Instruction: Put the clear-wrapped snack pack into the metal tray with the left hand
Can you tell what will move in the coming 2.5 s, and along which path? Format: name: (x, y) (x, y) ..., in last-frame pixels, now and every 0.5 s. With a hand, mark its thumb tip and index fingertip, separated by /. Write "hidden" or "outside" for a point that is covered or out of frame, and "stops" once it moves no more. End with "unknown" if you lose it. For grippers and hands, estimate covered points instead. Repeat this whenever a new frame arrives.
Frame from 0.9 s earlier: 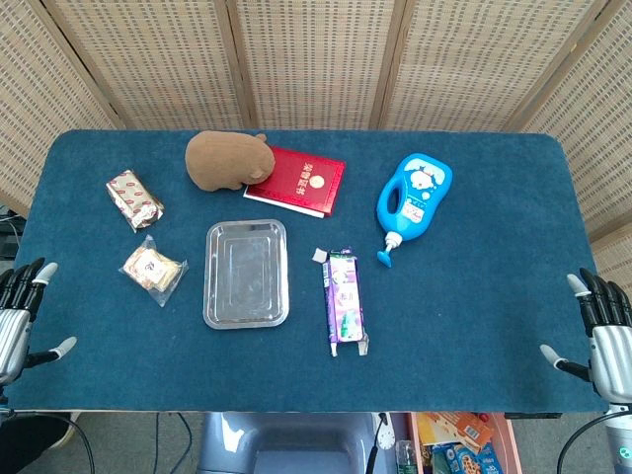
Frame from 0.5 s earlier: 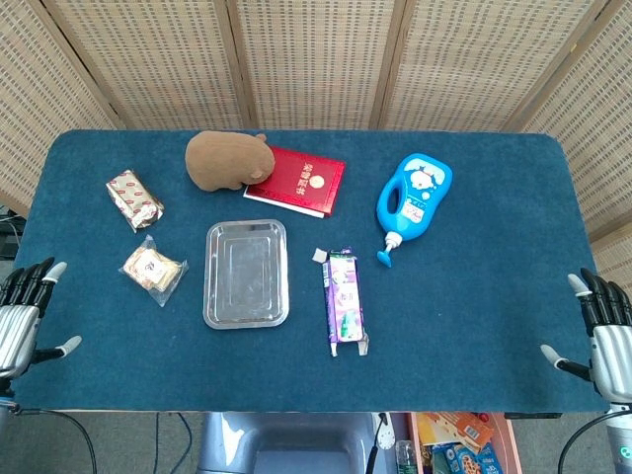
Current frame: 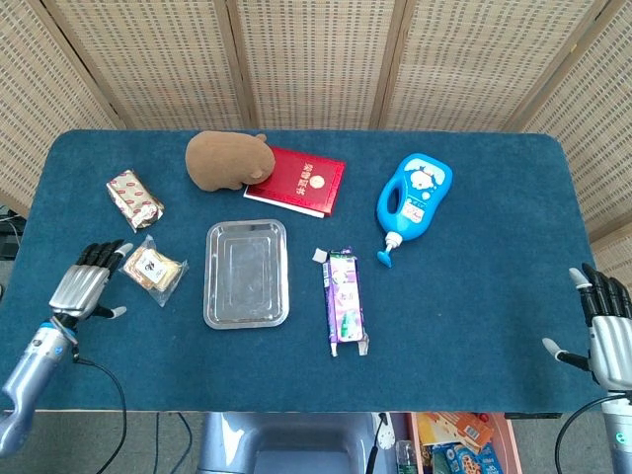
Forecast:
clear-wrapped snack pack: (153, 270) (160, 271) (161, 258) (238, 268) (244, 276) (242, 275)
left hand: (125, 309)/(131, 245) (159, 290)/(168, 250) (161, 276)/(168, 237) (233, 285)/(245, 246) (241, 297)/(255, 249) (199, 272)/(201, 201)

